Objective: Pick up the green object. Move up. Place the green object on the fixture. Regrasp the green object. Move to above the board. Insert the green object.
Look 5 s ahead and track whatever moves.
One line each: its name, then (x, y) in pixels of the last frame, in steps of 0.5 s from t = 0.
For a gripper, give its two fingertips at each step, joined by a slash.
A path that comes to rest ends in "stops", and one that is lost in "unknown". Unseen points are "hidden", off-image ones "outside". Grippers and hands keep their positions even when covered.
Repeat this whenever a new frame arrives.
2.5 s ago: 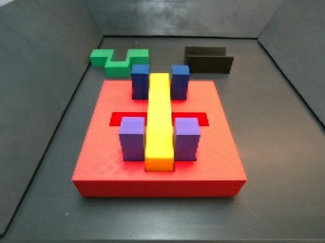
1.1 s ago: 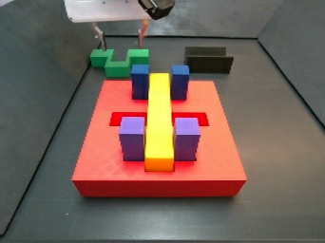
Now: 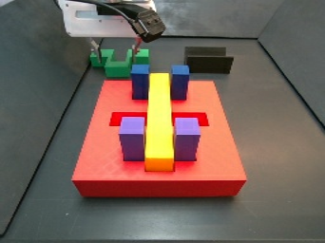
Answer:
green arch-shaped block: (119, 62) (119, 62) (119, 62) (120, 62) (121, 61) (122, 61) (124, 58) (124, 49) (130, 36) (148, 27) (165, 23)
gripper: (133, 62)/(101, 62) (132, 67)/(101, 66) (134, 70)/(103, 69) (134, 71)/(103, 70) (126, 70)/(112, 69) (127, 69)/(113, 69) (130, 69)/(116, 68) (128, 53)/(113, 53) (137, 42)/(123, 42) (154, 34)/(139, 34) (172, 28)/(157, 28)

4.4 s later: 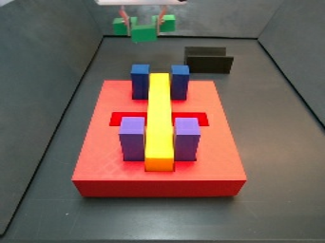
green arch-shaped block: (144, 28) (162, 24) (177, 19) (189, 21) (202, 22) (208, 28) (214, 34) (218, 42) (217, 45) (215, 47) (213, 50)
gripper: (151, 34)/(136, 34) (168, 29)/(153, 30) (184, 22)/(169, 22) (196, 20)/(180, 19) (210, 21)/(194, 21) (220, 24)/(203, 24) (225, 31)/(209, 30) (231, 38)/(215, 38) (229, 42)/(213, 42) (225, 44)/(211, 44) (234, 44)/(201, 42)

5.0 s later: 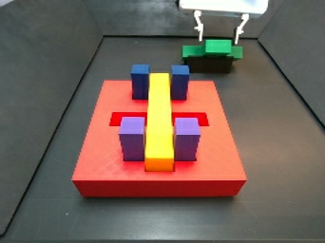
gripper: (234, 44)/(201, 42) (238, 39)/(204, 37) (243, 24)/(208, 28) (245, 22)/(209, 24) (244, 21)/(208, 24) (243, 22)/(207, 22) (241, 28)/(206, 27) (238, 35)/(205, 36) (238, 40)/(206, 41) (235, 46)/(203, 47) (232, 48)/(201, 48)

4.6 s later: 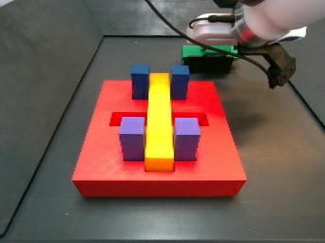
green arch-shaped block: (213, 50) (212, 50) (211, 50) (210, 49) (209, 49) (207, 49) hidden hidden hidden hidden (164, 0)
gripper: (234, 48)/(203, 48) (232, 48)/(201, 48) (224, 50)/(205, 50) (222, 48)/(209, 48) (223, 47)/(209, 47) (221, 49)/(207, 49) (233, 0)/outside outside outside outside outside

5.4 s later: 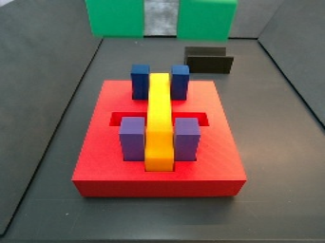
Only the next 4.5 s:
green arch-shaped block: (161, 0) (168, 46) (166, 68) (163, 76) (161, 83) (160, 90) (159, 96) (159, 100) (159, 103) (159, 114)
gripper: outside (182, 26)/(152, 27) (178, 51)/(150, 52) (176, 63)/(149, 64) (173, 68)/(147, 68) (172, 77)/(146, 77) (172, 83)/(147, 83) (174, 85)/(150, 85) (173, 90)/(148, 89) (171, 106)/(148, 105)

